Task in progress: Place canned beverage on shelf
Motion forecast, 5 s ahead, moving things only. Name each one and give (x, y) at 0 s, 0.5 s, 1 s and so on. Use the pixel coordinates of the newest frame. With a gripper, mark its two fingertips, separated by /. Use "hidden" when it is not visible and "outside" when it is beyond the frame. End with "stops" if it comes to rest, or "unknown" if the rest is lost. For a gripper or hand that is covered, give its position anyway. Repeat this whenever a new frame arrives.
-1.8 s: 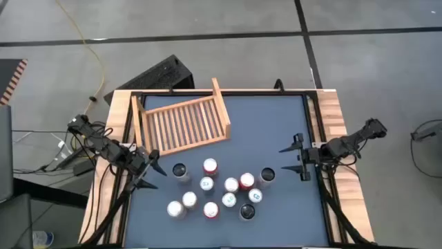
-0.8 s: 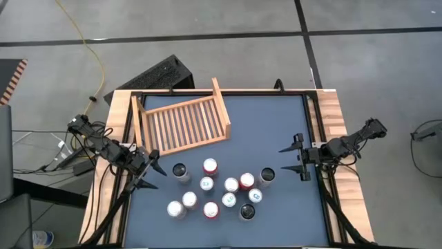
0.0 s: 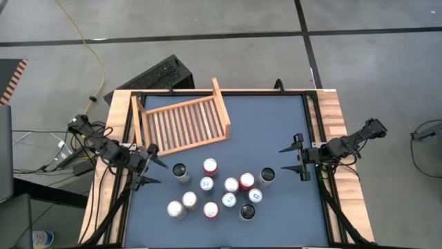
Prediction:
robot's left gripper: (167, 168)/(161, 182) (164, 162)/(158, 177) (163, 159)/(157, 173) (163, 145)/(159, 159) (175, 151)/(174, 167) (185, 168)/(183, 183) (181, 161)/(181, 176) (181, 162)/(182, 176) stops
robot's right gripper: (282, 166)/(279, 152) (282, 166)/(280, 152) (289, 161)/(285, 147) (286, 146)/(285, 135) (284, 141)/(285, 130) stops

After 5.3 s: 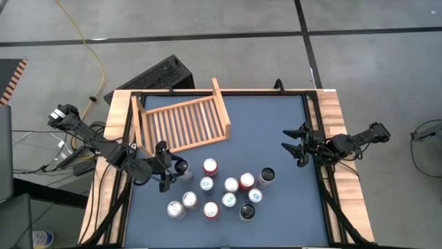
silver can with black top: (184, 170) (189, 149) (192, 123) (201, 107) (208, 98) stops
robot's left gripper: (184, 159)/(185, 172) (189, 137)/(192, 150) (190, 108)/(195, 120) (199, 92)/(203, 101) (206, 84)/(211, 92) (204, 83)/(209, 91) (205, 85)/(209, 93) (206, 85)/(209, 93) (207, 86)/(210, 95) stops

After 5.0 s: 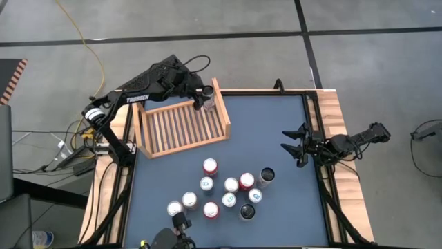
robot's left gripper: (206, 87)/(211, 97) (206, 87)/(211, 98) (201, 85)/(206, 97) (211, 107)/(211, 123) (236, 137)/(230, 154) (254, 157)/(244, 172) (262, 162)/(252, 177) (268, 164)/(260, 179) (271, 165)/(263, 180) (273, 167)/(265, 182) (273, 169)/(266, 184)

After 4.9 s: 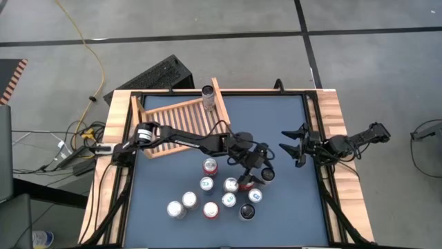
silver can with black top: (266, 178) (266, 178) (266, 178) (264, 164) (253, 148) (227, 127) (210, 113) stops
robot's left gripper: (273, 169)/(265, 184) (273, 170)/(265, 184) (272, 170)/(266, 181) (270, 157)/(266, 168) (263, 139)/(260, 151) (226, 112)/(226, 125) (209, 99)/(211, 109) stops

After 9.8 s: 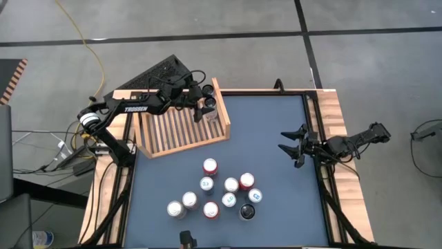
robot's left gripper: (212, 96)/(215, 109) (214, 93)/(217, 106) (212, 95)/(212, 109) (201, 153)/(196, 169) (217, 169)/(213, 186) (239, 180)/(236, 198) (248, 202)/(247, 220) (249, 202)/(248, 220) stops

